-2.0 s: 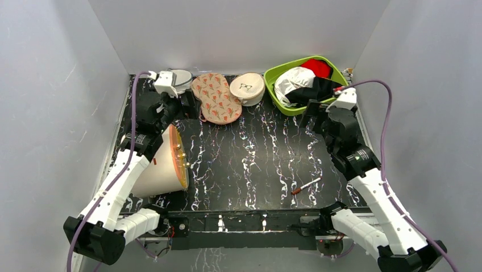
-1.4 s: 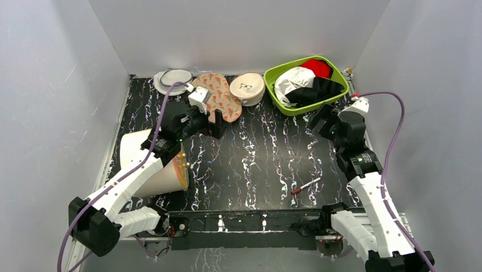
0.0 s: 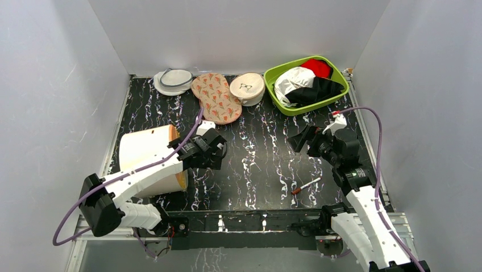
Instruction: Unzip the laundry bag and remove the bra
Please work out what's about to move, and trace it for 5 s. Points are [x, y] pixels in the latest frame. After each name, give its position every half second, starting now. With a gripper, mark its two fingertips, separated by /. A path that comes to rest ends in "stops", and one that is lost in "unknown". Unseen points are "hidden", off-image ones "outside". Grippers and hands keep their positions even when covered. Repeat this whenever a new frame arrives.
peach patterned laundry bag: [216, 98] [216, 98] [216, 98] [216, 98] [216, 98] [216, 98] [216, 98] [216, 99] [216, 117] [222, 144] [241, 144]
large cream cylinder with orange end: [153, 161] [141, 161] [128, 163] stops
robot's left gripper: [191, 160]/[213, 163] [171, 158]/[193, 155] [158, 156]/[181, 150] [181, 140]/[203, 137] [212, 99]/[234, 102] [196, 97]/[220, 103] [190, 93]/[215, 98] [186, 90]/[211, 95] [182, 90]/[207, 94] [183, 90]/[208, 95] [192, 96]/[216, 101]
robot's right gripper: [289, 138]/[307, 141] [290, 139]/[308, 141] [289, 139]/[307, 142] [289, 140]/[306, 143] [288, 141]/[305, 145] [268, 149]/[283, 153] [228, 135]/[242, 141] [222, 114]/[230, 127] [225, 119]/[226, 120] [234, 148]/[234, 149] [266, 151]/[268, 151]

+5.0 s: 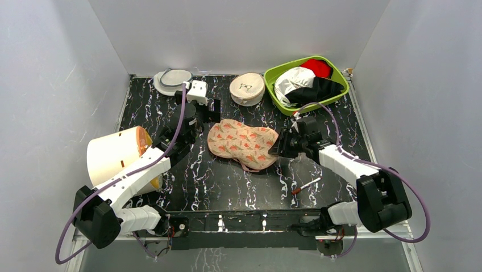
peach patterned laundry bag: [242, 144] [237, 145] [225, 150] [225, 150] [225, 150] [224, 150] [219, 151] [219, 152] [220, 152] [219, 156] [222, 162]
robot's left gripper: [194, 97]/[218, 102] [195, 97]/[219, 101] [197, 98]/[220, 102] [215, 109]/[237, 114] [222, 145]/[243, 147] [231, 149]/[245, 152] [235, 148]/[238, 149] [229, 139]/[247, 148] [233, 139]/[240, 144] [239, 148]/[239, 148] [237, 159]/[237, 159]
robot's right gripper: [269, 152]/[275, 153] [251, 153]/[265, 154] [241, 161]/[256, 158] [259, 147]/[279, 146] [273, 149]/[293, 147] [279, 145]/[299, 144] [278, 145]/[298, 144] [277, 146]/[296, 144] [278, 144]/[297, 142] [277, 145]/[296, 143] [259, 160]/[272, 153]

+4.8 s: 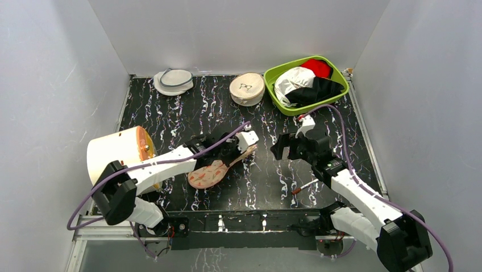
peach patterned laundry bag: [221, 162] [224, 162] [227, 161] [228, 161] [229, 161] [229, 163] [228, 168] [227, 171] [227, 167] stops
robot's left gripper: [239, 156]/[239, 156] [238, 159]/[238, 159] [240, 157]/[240, 157] [240, 157]/[240, 157] [241, 158]/[241, 158] [242, 159]/[242, 159] [243, 155]/[248, 167] [251, 158]/[255, 164] [250, 160]/[250, 160] [248, 160]/[248, 160] [247, 154]/[256, 171]
robot's right gripper: [271, 148]/[289, 145] [261, 163]/[272, 155] [261, 163]/[265, 160] [258, 156]/[260, 154] [259, 155]/[260, 154] [260, 156]/[260, 156] [260, 157]/[260, 157] [258, 161]/[258, 161] [266, 158]/[266, 158] [267, 159]/[267, 159] [262, 163]/[262, 163]

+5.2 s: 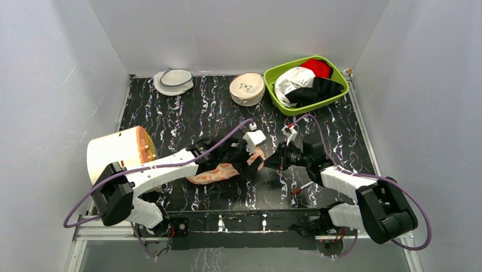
peach patterned laundry bag: [225, 165] [224, 167] [224, 166] [224, 164] [222, 157] [225, 153] [226, 153] [231, 150] [234, 152] [232, 155] [230, 157]
robot's left gripper: [247, 153]/[258, 170] [242, 153]/[258, 164] [245, 155]/[262, 169] [247, 158]/[257, 167] [252, 160]/[256, 165] [253, 163]/[255, 165] [255, 166]/[255, 166] [256, 166]/[257, 168] [253, 163]/[269, 176] [256, 161]/[270, 172] [252, 169]/[255, 172]
robot's right gripper: [261, 164]/[261, 164] [261, 169]/[261, 169] [260, 170]/[260, 170] [259, 166]/[259, 166] [260, 166]/[260, 166] [263, 164]/[263, 164] [268, 159]/[268, 159] [272, 156]/[272, 156] [271, 154]/[271, 154] [269, 170]/[269, 170] [260, 177]/[260, 177]

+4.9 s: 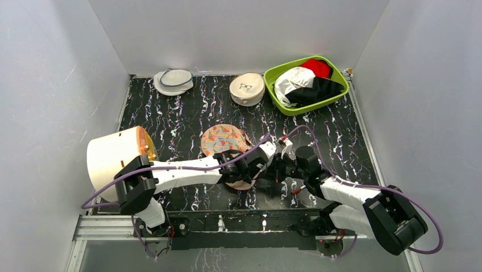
peach patterned laundry bag: [230, 156] [229, 157] [224, 156] [224, 158] [227, 158] [233, 156] [238, 155] [241, 157] [244, 157] [245, 156] [241, 156]
robot's left gripper: [250, 170]/[251, 172] [244, 172]/[244, 172] [242, 172]/[253, 185] [245, 170]/[252, 178] [246, 173]/[247, 174] [242, 173]/[242, 174] [241, 175]/[242, 176] [240, 168]/[252, 182] [242, 168]/[244, 170] [233, 166]/[233, 167] [219, 163]/[227, 169]
robot's right gripper: [259, 175]/[259, 175] [259, 166]/[259, 166] [253, 172]/[253, 172] [251, 176]/[251, 176] [251, 176]/[251, 176] [256, 168]/[256, 168] [256, 166]/[256, 166] [253, 170]/[253, 170] [254, 171]/[254, 171] [263, 166]/[263, 166] [273, 160]/[273, 160]

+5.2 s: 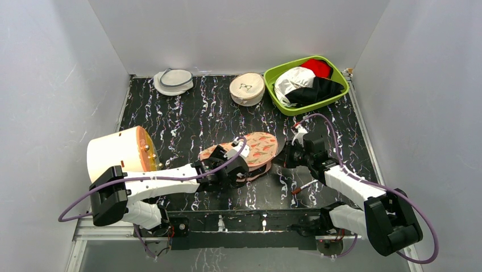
peach patterned laundry bag: [240, 156] [237, 161] [235, 160] [234, 162] [230, 163] [230, 162] [228, 163] [227, 166] [227, 161] [226, 165] [225, 168]
robot's left gripper: [216, 162]/[229, 171] [240, 156]/[257, 172] [251, 165]/[256, 171] [243, 164]/[243, 164] [245, 158]/[258, 176] [249, 161]/[250, 163] [237, 166]/[237, 167] [238, 166]/[238, 167] [241, 149]/[242, 150] [242, 140]/[257, 152] [229, 157]/[245, 174]
robot's right gripper: [272, 160]/[272, 160] [265, 169]/[265, 169] [263, 171]/[263, 171] [265, 170]/[265, 170] [262, 167]/[262, 167] [260, 166]/[260, 166] [260, 164]/[260, 164] [253, 158]/[253, 158] [266, 152]/[281, 152] [280, 147]/[298, 149] [279, 153]/[297, 154]

